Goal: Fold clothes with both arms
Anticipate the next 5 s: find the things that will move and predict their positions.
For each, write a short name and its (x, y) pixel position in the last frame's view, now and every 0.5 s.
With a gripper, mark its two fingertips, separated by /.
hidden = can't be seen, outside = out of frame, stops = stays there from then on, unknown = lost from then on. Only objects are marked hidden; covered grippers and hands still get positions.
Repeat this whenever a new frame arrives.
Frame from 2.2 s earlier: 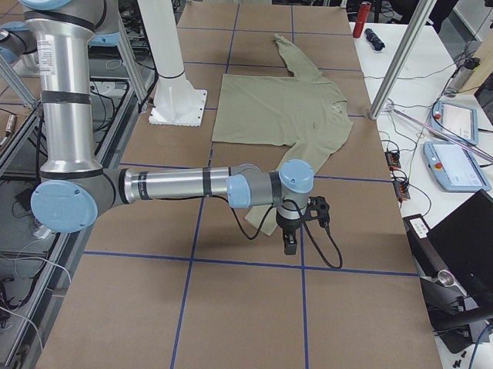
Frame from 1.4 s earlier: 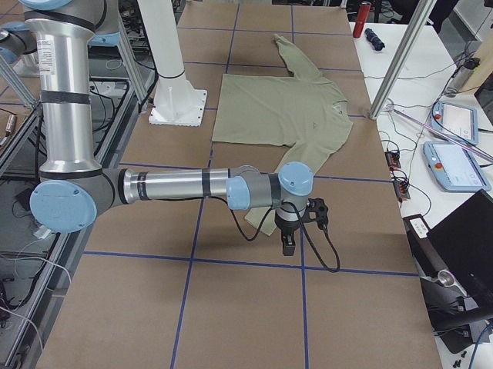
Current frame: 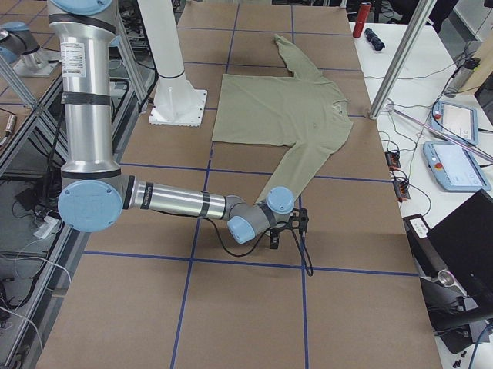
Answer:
olive green long-sleeve shirt: (286, 117) (286, 117) (286, 117) (286, 117) (286, 117) (286, 116) (286, 114) (285, 112) (284, 108) stops
robot's right gripper: (275, 222)/(274, 244) (271, 224)/(269, 240) (270, 226)/(268, 240) (270, 229)/(268, 239) (269, 232)/(269, 233) (277, 207)/(277, 208) (296, 146)/(296, 147) (310, 87)/(310, 88) (308, 63)/(308, 64) (300, 53)/(300, 53) (300, 53)/(300, 53)

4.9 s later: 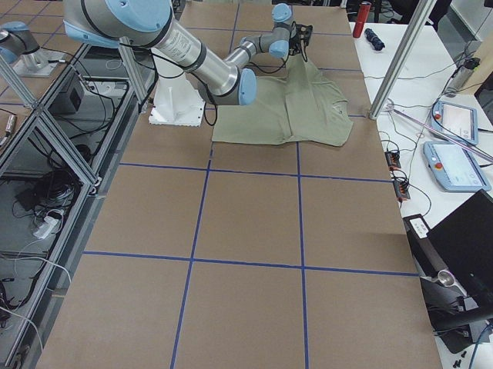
robot's left gripper: outside/(279, 0) outside/(279, 0) outside/(279, 2) (285, 7)/(283, 12) (282, 20)/(281, 25) (280, 26)/(280, 31) (283, 32)/(282, 37) (282, 35)/(281, 39) stops
robot's right gripper: (299, 52)/(299, 52) (304, 49)/(303, 53) (307, 39)/(302, 53) (311, 51)/(303, 66) (309, 70)/(300, 86) (308, 73)/(299, 89) (306, 74)/(298, 90) (305, 75)/(296, 91) stops

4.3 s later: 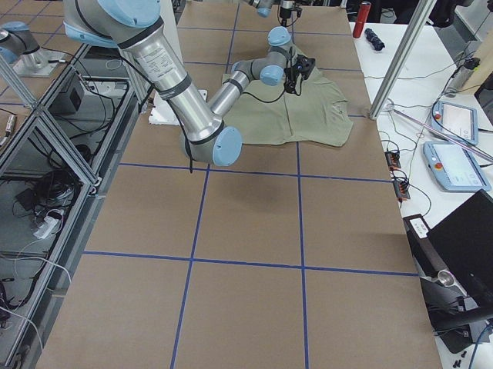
robot's left gripper: (281, 38)/(281, 39) (282, 38)/(282, 38) (282, 38)/(282, 38) (282, 34)/(282, 34) (287, 41)/(287, 41) (302, 58)/(302, 58) (311, 86)/(311, 86) (303, 115)/(304, 115) (298, 124)/(298, 124) (298, 127)/(298, 127) (298, 122)/(301, 122)
robot's right gripper: (304, 77)/(295, 93) (303, 76)/(295, 93) (303, 76)/(294, 92) (299, 79)/(291, 96) (302, 84)/(292, 101) (305, 93)/(294, 111) (304, 101)/(292, 119) (300, 106)/(289, 125) (298, 109)/(287, 128) (297, 111)/(286, 130) (291, 111)/(281, 129)

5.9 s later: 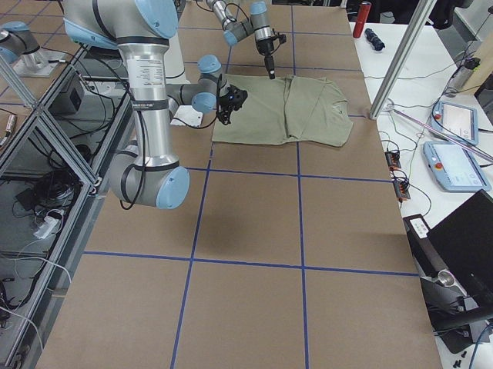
robot's left gripper: (273, 81)/(274, 82) (264, 69)/(265, 70) (260, 70)/(261, 70) (260, 70)/(261, 71) (259, 71)/(261, 71) (259, 71)/(260, 72) (259, 72)/(260, 73) (259, 72)/(260, 72) (256, 73)/(258, 74) (240, 75)/(242, 78) (231, 73)/(234, 77)
robot's right gripper: (241, 109)/(231, 123) (226, 115)/(214, 129) (218, 130)/(205, 140) (217, 132)/(205, 142) (220, 133)/(208, 143) (224, 133)/(213, 143) (223, 135)/(214, 143) (219, 140)/(218, 141) (218, 134)/(218, 134) stops

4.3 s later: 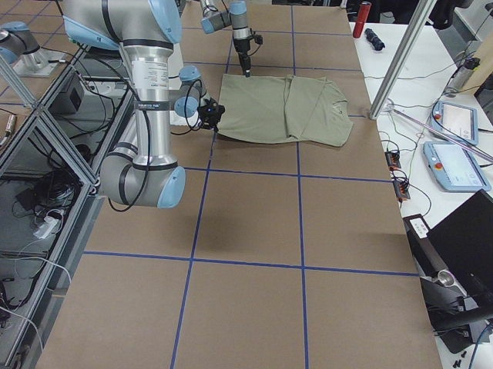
robot's left gripper: (246, 76)/(248, 78) (233, 74)/(236, 78) (229, 73)/(231, 77) (226, 73)/(228, 78) (225, 73)/(227, 78) (224, 74)/(226, 78) (223, 75)/(224, 78) (222, 74)/(222, 74) (207, 68)/(207, 68) (216, 60)/(217, 60) (247, 55)/(247, 56)
robot's right gripper: (217, 131)/(217, 132) (217, 131)/(216, 132) (217, 132)/(216, 132) (217, 132)/(217, 132) (217, 132)/(217, 132) (217, 132)/(217, 132) (217, 132)/(217, 132) (217, 132)/(217, 132) (212, 126)/(212, 126) (223, 113)/(223, 113) (258, 108)/(257, 109)

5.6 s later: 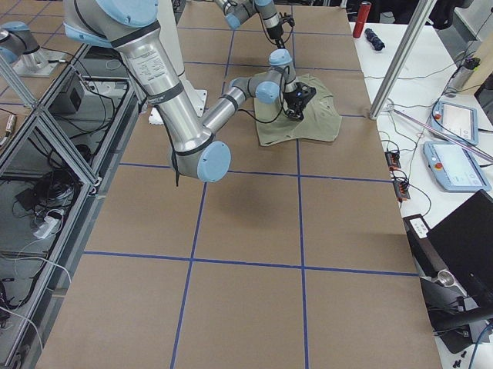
robot's left gripper: (285, 59)/(285, 59) (300, 64)/(300, 64) (305, 66)/(305, 67) (306, 68)/(306, 68) (307, 66)/(308, 68) stops
robot's right gripper: (302, 119)/(301, 119) (322, 128)/(321, 128) (329, 130)/(328, 130) (330, 134)/(330, 134) (335, 130)/(328, 138) (332, 120)/(321, 134) (299, 127)/(287, 140) (287, 131)/(274, 144) (284, 133)/(272, 145) (281, 138)/(273, 147) (276, 141)/(275, 141)

